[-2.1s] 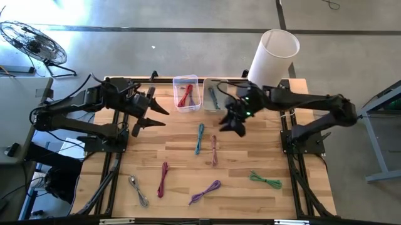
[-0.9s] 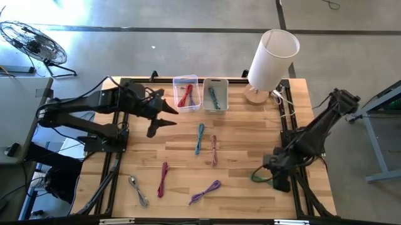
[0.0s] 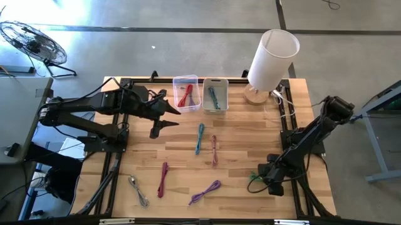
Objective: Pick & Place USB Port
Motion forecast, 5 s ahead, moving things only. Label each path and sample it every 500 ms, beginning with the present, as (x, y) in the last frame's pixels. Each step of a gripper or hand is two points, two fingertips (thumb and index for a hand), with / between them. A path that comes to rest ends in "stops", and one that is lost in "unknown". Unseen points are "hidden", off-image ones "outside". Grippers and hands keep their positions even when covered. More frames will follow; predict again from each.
green cable: (266, 181) (265, 179) (260, 172) (246, 152) (232, 127) (220, 117) (216, 117) (212, 116) (207, 115) (205, 113) (198, 111)
robot's left gripper: (181, 114)/(179, 124) (181, 114)/(179, 124) (179, 113)/(178, 123) (184, 107)/(183, 117) (190, 108)/(187, 119) (199, 105)/(197, 116) (207, 105)/(206, 116) (210, 105)/(209, 116) (211, 107)/(210, 117) (211, 111)/(210, 115) (205, 110)/(205, 111)
robot's right gripper: (269, 185)/(269, 177) (267, 178)/(268, 174) (268, 173)/(268, 172) (247, 153)/(247, 153) (232, 122)/(232, 121) (222, 117)/(222, 117) (217, 116)/(217, 115) (214, 114)/(214, 113) (209, 115)/(209, 114) (207, 115)/(207, 115) (208, 113)/(208, 107)

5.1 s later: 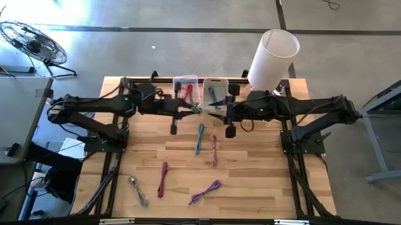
green cable: (197, 110) (176, 100) (181, 93) hidden hidden hidden hidden (187, 97) stops
human hand: outside outside outside (159, 223)/(147, 221) (166, 221)/(159, 219) (167, 220)/(162, 218) (167, 219)/(162, 217) (160, 220)/(155, 218) (150, 223)/(145, 221) outside outside
robot's left gripper: (201, 109)/(201, 110) (180, 101)/(180, 102) (180, 95)/(180, 96) (180, 91)/(179, 91) (183, 94)/(182, 94) (186, 94)/(185, 94) (187, 95)/(185, 96) (186, 89)/(181, 93) (170, 103)/(166, 108) (165, 143)/(161, 147) (153, 158)/(150, 164)
robot's right gripper: (209, 114)/(210, 106) (220, 111)/(222, 101) (222, 114)/(223, 105) (222, 118)/(223, 108) (223, 118)/(223, 109) (222, 118)/(223, 108) (222, 118)/(223, 109) (222, 120)/(222, 110) (222, 120)/(222, 111) (222, 120)/(222, 110) (223, 125)/(222, 115)

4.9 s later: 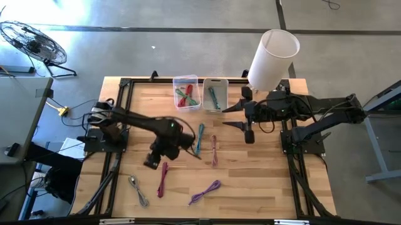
maroon cable: (163, 180) (163, 180) hidden (163, 180) (163, 180) (163, 180) (163, 180) (163, 180) (163, 181) (174, 167) (185, 141)
robot's left gripper: (154, 157)/(151, 163) (160, 169)/(160, 177) (161, 172)/(167, 176) (167, 173)/(173, 177) (164, 173)/(170, 178) (159, 176)/(165, 180) (160, 175)/(166, 179) (161, 176)/(167, 181) (161, 178)/(163, 180) (174, 169)/(175, 170) (187, 138)/(188, 139)
robot's right gripper: (222, 123)/(222, 113) (237, 157)/(231, 147) (259, 164)/(252, 154) (264, 171)/(257, 162) (264, 171)/(258, 162) (265, 172)/(258, 162) (265, 172)/(258, 162) (265, 172)/(258, 162) (265, 172)/(258, 162) (264, 171)/(257, 162) (244, 159)/(240, 148)

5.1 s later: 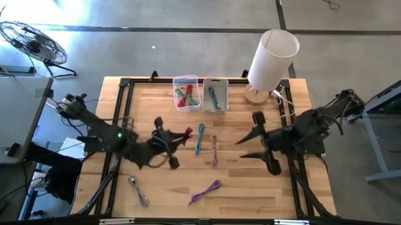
maroon cable: (187, 136) (195, 128) (200, 123) (201, 123) (202, 122) (209, 112) (216, 92) (214, 85) (215, 86) (218, 91) (221, 98)
robot's left gripper: (189, 135)/(190, 136) (203, 127)/(203, 129) (206, 123)/(206, 125) (206, 126)/(206, 128) (207, 124)/(206, 126) (191, 119)/(188, 128) (175, 113)/(173, 121) (166, 119)/(165, 127) (164, 117)/(163, 124) stops
robot's right gripper: (239, 156)/(235, 144) (228, 145)/(225, 132) (216, 139)/(213, 125) (203, 134)/(201, 121) (200, 122)/(200, 121) (211, 114)/(211, 113) (214, 94)/(215, 94) (213, 89)/(214, 89) (216, 90)/(216, 90) (217, 97)/(220, 96) (201, 98)/(206, 94)

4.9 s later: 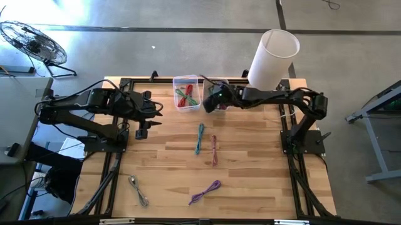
robot's left gripper: (162, 116)/(162, 123) (159, 124)/(157, 131) (162, 119)/(163, 125) (179, 123)/(182, 128) (187, 128)/(191, 132) (195, 132)/(199, 136) (198, 136)/(202, 140) (197, 137)/(202, 140) (197, 137)/(202, 141) (197, 137)/(202, 140) (198, 140)/(203, 144)
robot's right gripper: (207, 98)/(212, 95) (201, 121)/(200, 114) (224, 150)/(220, 140) (242, 153)/(238, 143) (255, 162)/(250, 152) (263, 166)/(257, 156) (267, 170)/(260, 160) (267, 171)/(261, 161) stops

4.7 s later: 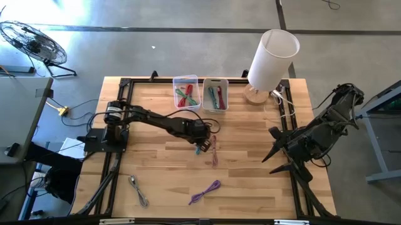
blue cable: (199, 138) (199, 137) (200, 133) (204, 126) (207, 123) (210, 129) (213, 135) (214, 136) (216, 138) (217, 135) (217, 131)
robot's left gripper: (198, 138)/(202, 142) (198, 141)/(201, 144) (198, 141)/(198, 141) (201, 129)/(201, 129) (206, 126)/(206, 127) (211, 134)/(211, 135) (212, 137)/(212, 137) (211, 138)/(211, 139) (213, 140)/(213, 140) (212, 141)/(212, 142) (213, 138)/(212, 141)
robot's right gripper: (269, 173)/(262, 163) (269, 173)/(262, 163) (268, 172)/(261, 162) (265, 169)/(260, 158) (256, 165)/(251, 154) (235, 160)/(233, 148) (227, 147)/(226, 135) (220, 143)/(219, 131) (209, 147)/(208, 136) (208, 144)/(207, 134) (208, 136)/(207, 134)

